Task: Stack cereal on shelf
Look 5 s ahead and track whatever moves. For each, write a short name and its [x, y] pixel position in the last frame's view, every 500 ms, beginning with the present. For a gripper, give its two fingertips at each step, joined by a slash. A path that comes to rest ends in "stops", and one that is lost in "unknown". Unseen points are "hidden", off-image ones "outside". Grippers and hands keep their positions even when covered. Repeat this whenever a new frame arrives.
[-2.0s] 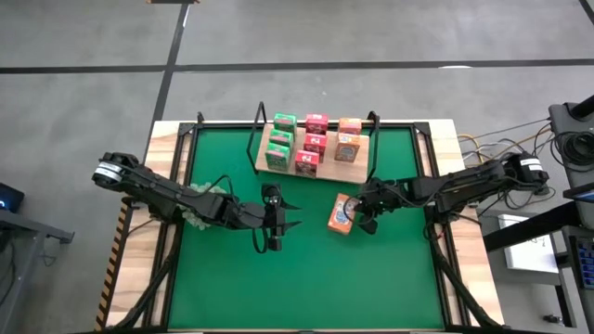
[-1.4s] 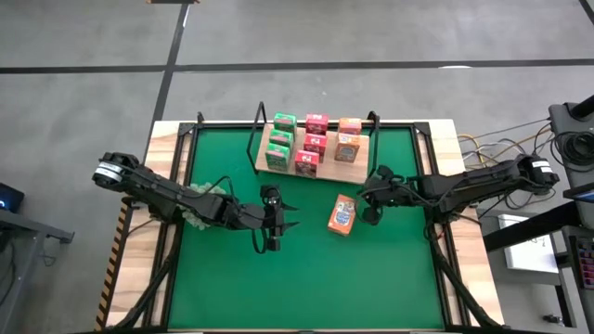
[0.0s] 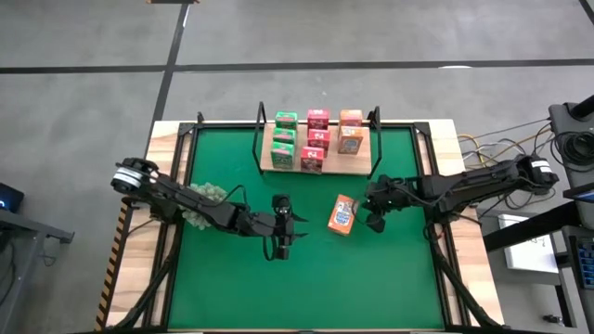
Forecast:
orange cereal box: [343, 214] [343, 214] [343, 214] [343, 214] [343, 214] [343, 215] [344, 218] [345, 225] [338, 228] [330, 227] [329, 224]
robot's left gripper: [308, 222]/[308, 232] [314, 228]/[314, 238] [321, 229]/[322, 239] [320, 226]/[321, 241] [320, 225]/[321, 231] [326, 221]/[326, 221] [330, 224]/[330, 224] [332, 228]/[332, 228] [330, 242]/[330, 242] [332, 241]/[332, 241] [333, 238]/[333, 238]
robot's right gripper: [361, 207]/[361, 207] [360, 221]/[360, 221] [353, 226]/[353, 226] [358, 228]/[358, 227] [354, 232]/[354, 232] [351, 231]/[351, 231] [347, 232]/[347, 232] [345, 238]/[345, 238] [347, 230]/[347, 230] [344, 223]/[344, 223] [339, 215]/[339, 215]

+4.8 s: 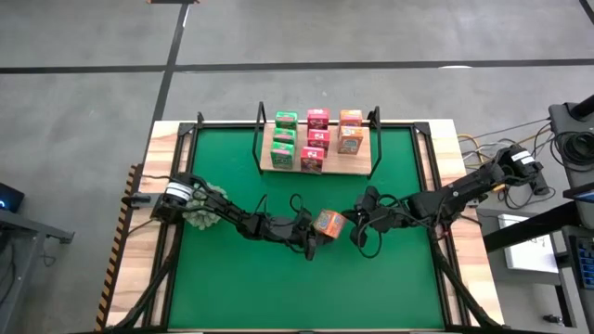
robot's left gripper: [333, 238]/[333, 238] [332, 237]/[332, 237] [331, 235]/[331, 235] [330, 236]/[330, 236] [328, 241]/[328, 241] [318, 239]/[318, 239] [306, 231]/[306, 231] [302, 223]/[302, 223] stops
robot's right gripper: [340, 216]/[340, 216] [339, 213]/[339, 213] [339, 209]/[339, 209] [340, 208]/[340, 208] [345, 205]/[345, 205] [343, 207]/[343, 207] [339, 215]/[339, 210] [335, 221]/[332, 206] [331, 224]/[326, 205] [330, 222]/[327, 208] [330, 221]/[327, 211]

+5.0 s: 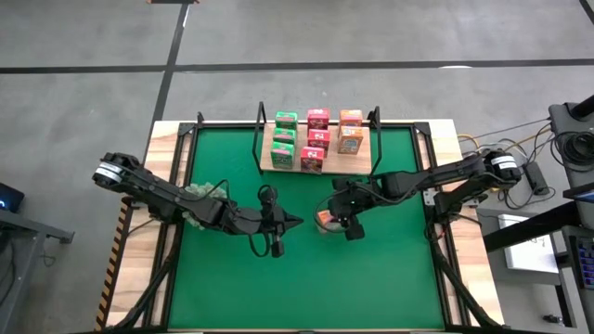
orange cereal box: [329, 219] [333, 209] [341, 187] [349, 166] [350, 160] stops
robot's left gripper: [303, 220]/[303, 220] [304, 220]/[304, 220] [304, 220]/[304, 220] [304, 220]/[304, 220] [304, 220]/[304, 220] [304, 219]/[304, 219] [304, 219]/[304, 219] [304, 219]/[304, 219] [294, 209]/[294, 209] [275, 193]/[275, 193] [274, 192]/[274, 192]
robot's right gripper: [330, 221]/[327, 211] [333, 212]/[331, 202] [342, 177]/[342, 168] [349, 162]/[350, 153] [347, 160]/[349, 151] [348, 158]/[349, 149] [347, 157]/[349, 145] [347, 157]/[350, 143] [328, 156]/[329, 148] [307, 150]/[307, 150] [312, 154]/[312, 153]

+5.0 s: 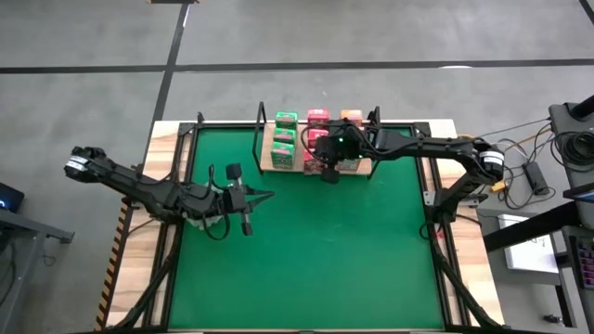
robot's left gripper: [274, 192]/[274, 192] [274, 192]/[274, 192] [274, 192]/[274, 192] [274, 192]/[274, 192] [274, 192]/[274, 192] [274, 192]/[274, 192] [263, 195]/[263, 195] [245, 194]/[245, 194] [237, 193]/[237, 193] [230, 190]/[230, 190] [227, 198]/[227, 198]
robot's right gripper: [312, 154]/[312, 153] [311, 152]/[311, 151] [307, 153]/[307, 152] [309, 151]/[309, 151] [310, 150]/[310, 150] [308, 145]/[308, 144] [310, 151]/[310, 151] [340, 169]/[340, 169] [363, 177]/[363, 177] [378, 178]/[378, 178] [383, 182]/[383, 182]

